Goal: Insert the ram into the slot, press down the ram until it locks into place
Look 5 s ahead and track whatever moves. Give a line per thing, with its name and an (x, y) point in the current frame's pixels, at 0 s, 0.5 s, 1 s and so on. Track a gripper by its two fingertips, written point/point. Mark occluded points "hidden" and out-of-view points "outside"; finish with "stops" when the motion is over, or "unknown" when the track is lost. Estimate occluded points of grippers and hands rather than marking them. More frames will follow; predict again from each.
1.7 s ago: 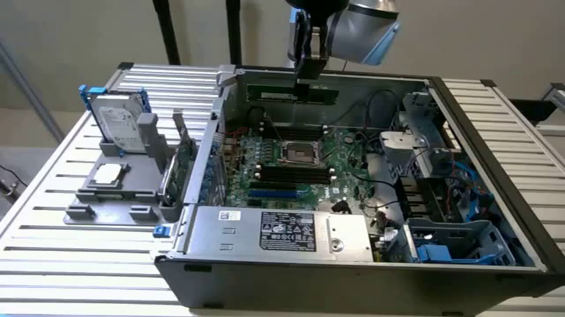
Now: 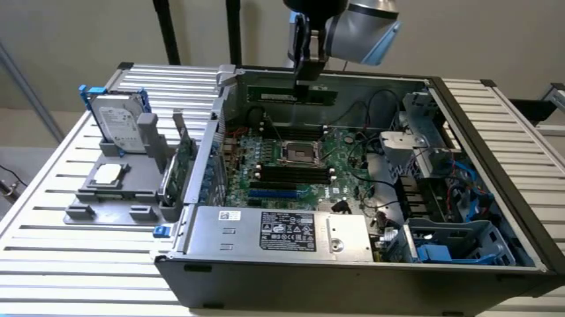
green RAM stick: (292, 95) (293, 96) (295, 99) (299, 102) (300, 107) (300, 112) (300, 116) (299, 121) (299, 125) (299, 129) (298, 133)
gripper: (305, 87)/(305, 88) (304, 88)/(304, 89) (306, 90)/(306, 91) (310, 94)/(310, 95) (311, 99)/(311, 100) (310, 104)/(310, 105) (309, 108)/(309, 110) (308, 113)/(308, 114) (308, 118)/(308, 119) (307, 122)/(307, 123) (306, 126)/(306, 127)

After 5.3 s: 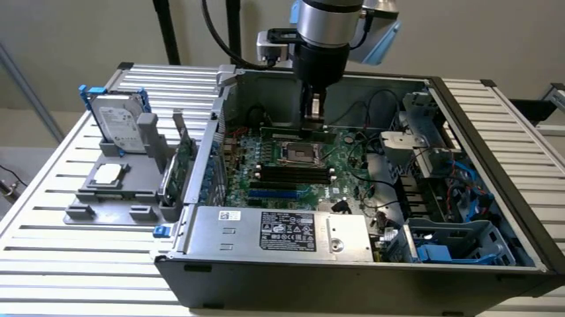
green RAM stick: (298, 136) (299, 139) (299, 144) (299, 148) (299, 153) (299, 158) (299, 162) (299, 164) (298, 166) stops
gripper: (306, 128)/(306, 129) (305, 132)/(305, 133) (306, 135)/(306, 136) (306, 140)/(306, 141) (305, 145)/(305, 146) (305, 149)/(305, 150) (305, 152)/(305, 153) (304, 154)/(304, 155) stops

